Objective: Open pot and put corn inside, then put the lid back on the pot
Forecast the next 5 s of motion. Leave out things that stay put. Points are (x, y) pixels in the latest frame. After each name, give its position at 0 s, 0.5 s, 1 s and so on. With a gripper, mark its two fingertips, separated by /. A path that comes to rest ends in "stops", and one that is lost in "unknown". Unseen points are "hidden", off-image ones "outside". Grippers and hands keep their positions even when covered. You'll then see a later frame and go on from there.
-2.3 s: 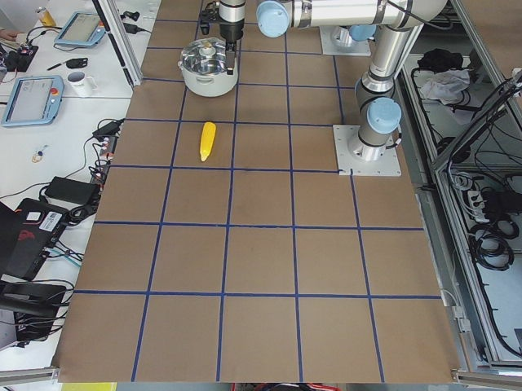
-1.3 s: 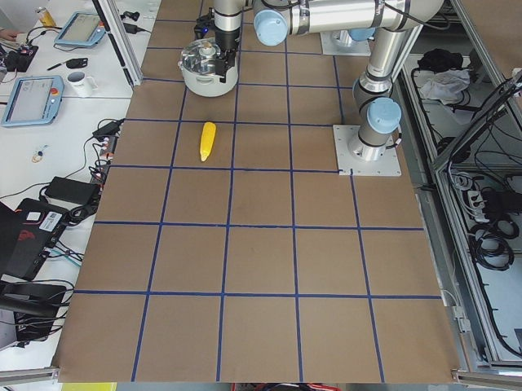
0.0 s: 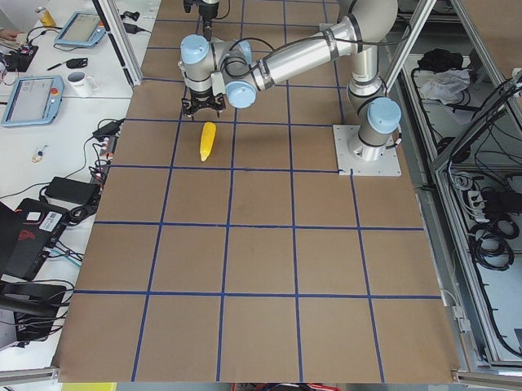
yellow corn cob: (207, 141) (207, 141) (207, 141) (207, 141) (206, 140) (204, 137) (200, 115) (199, 87) (199, 60) (200, 54) (203, 59)
glass pot lid with knob: (208, 55) (208, 55) (209, 52) (210, 44) (223, 26) (244, 3) (249, 0) hidden hidden hidden hidden
robot's left gripper: (194, 121)/(217, 117) (193, 130)/(215, 131) (193, 136)/(214, 139) (195, 140)/(216, 141) (197, 142)/(217, 142) (201, 142)/(211, 141) (192, 114)/(203, 115) (188, 67)/(196, 70) (193, 50)/(200, 52) (199, 49)/(205, 51) (200, 52)/(209, 54)
robot's right gripper: (206, 47)/(205, 33) (208, 55)/(207, 42) (207, 53)/(207, 45) (206, 48)/(207, 41) (221, 22)/(221, 15) outside outside stops

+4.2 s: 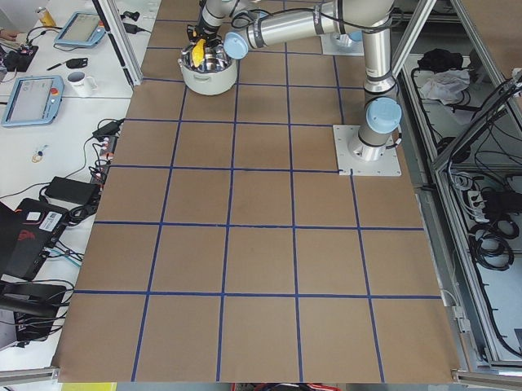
yellow corn cob: (199, 51) (201, 56) (203, 60) (205, 63) (208, 63) stops
robot's left gripper: (195, 48)/(202, 51) (200, 50)/(207, 52) (198, 51)/(211, 55) (196, 47)/(214, 52) (197, 46)/(217, 47) (191, 68)/(209, 60) (211, 69)/(221, 53) (231, 77)/(231, 60) (241, 84)/(238, 67) (241, 81)/(239, 64) (242, 75)/(241, 57)
robot's right gripper: outside outside outside outside outside (223, 10)/(223, 4) (214, 38)/(214, 30) (206, 47)/(206, 40) stops

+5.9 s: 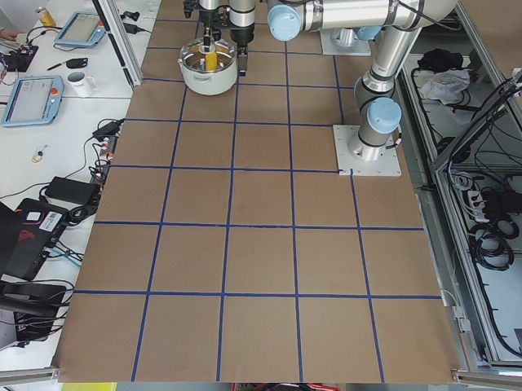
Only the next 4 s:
robot's right gripper: (207, 52)/(207, 45) (206, 51)/(207, 44) (207, 52)/(208, 45) (208, 53)/(209, 46) (206, 48)/(209, 36) (228, 10)/outside outside outside outside

